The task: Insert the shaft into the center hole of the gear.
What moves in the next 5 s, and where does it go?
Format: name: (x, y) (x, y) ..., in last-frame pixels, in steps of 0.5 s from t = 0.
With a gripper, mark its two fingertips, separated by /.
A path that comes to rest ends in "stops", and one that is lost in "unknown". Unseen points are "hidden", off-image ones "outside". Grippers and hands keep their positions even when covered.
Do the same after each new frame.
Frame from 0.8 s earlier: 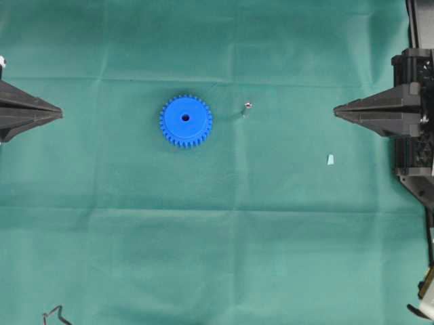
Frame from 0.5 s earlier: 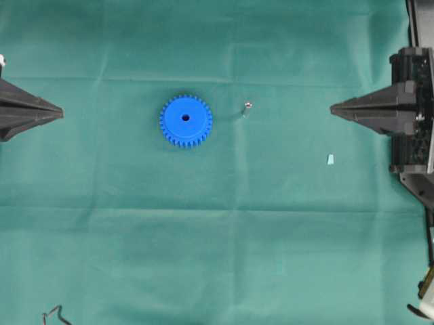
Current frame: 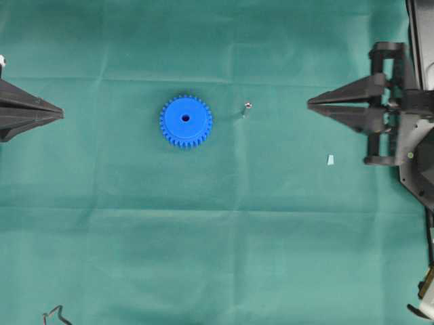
small metal shaft: (247, 109) (247, 109) (247, 109) (247, 108) (247, 108) (248, 105) (238, 104) (201, 107) (182, 110) (182, 113) (184, 115)
robot's right gripper: (314, 112)/(314, 96) (255, 120)/(263, 83) (239, 117)/(250, 85) (243, 111)/(249, 92) (246, 108)/(248, 101) (251, 104)/(253, 97) (247, 102)/(249, 95) (196, 109)/(198, 101) (182, 110)/(183, 103) stops

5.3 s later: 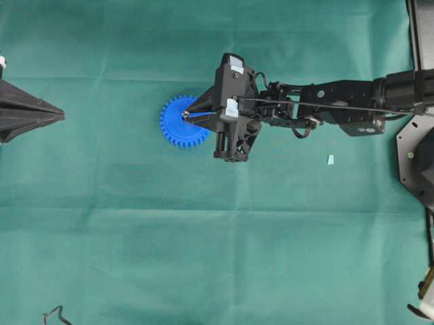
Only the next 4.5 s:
robot's right gripper: (185, 119)/(187, 112) (184, 118)/(186, 111) (182, 116)/(184, 109) (180, 111)/(181, 103) (178, 113)/(180, 106) (182, 119)/(183, 111) (183, 120)/(185, 113) (178, 132)/(188, 93) (186, 117)/(195, 72) unknown

